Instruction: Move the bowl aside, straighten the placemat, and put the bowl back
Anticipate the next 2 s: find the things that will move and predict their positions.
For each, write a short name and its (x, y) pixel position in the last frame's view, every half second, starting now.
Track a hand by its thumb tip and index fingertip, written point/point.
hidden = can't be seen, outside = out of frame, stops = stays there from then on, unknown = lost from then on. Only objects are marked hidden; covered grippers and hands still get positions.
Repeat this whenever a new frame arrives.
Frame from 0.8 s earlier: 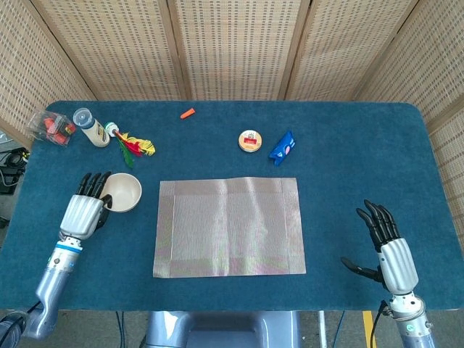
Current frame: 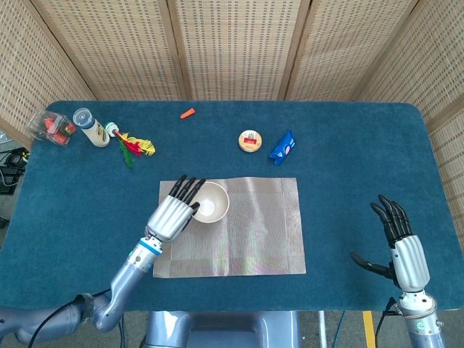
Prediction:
cream bowl: (209, 202) (225, 212) (226, 219) (220, 222) (220, 222)
left robot hand: (198, 205)/(204, 180) (215, 213)/(222, 189) (214, 224)/(224, 200) (189, 232)/(207, 201) (129, 236)/(137, 194)

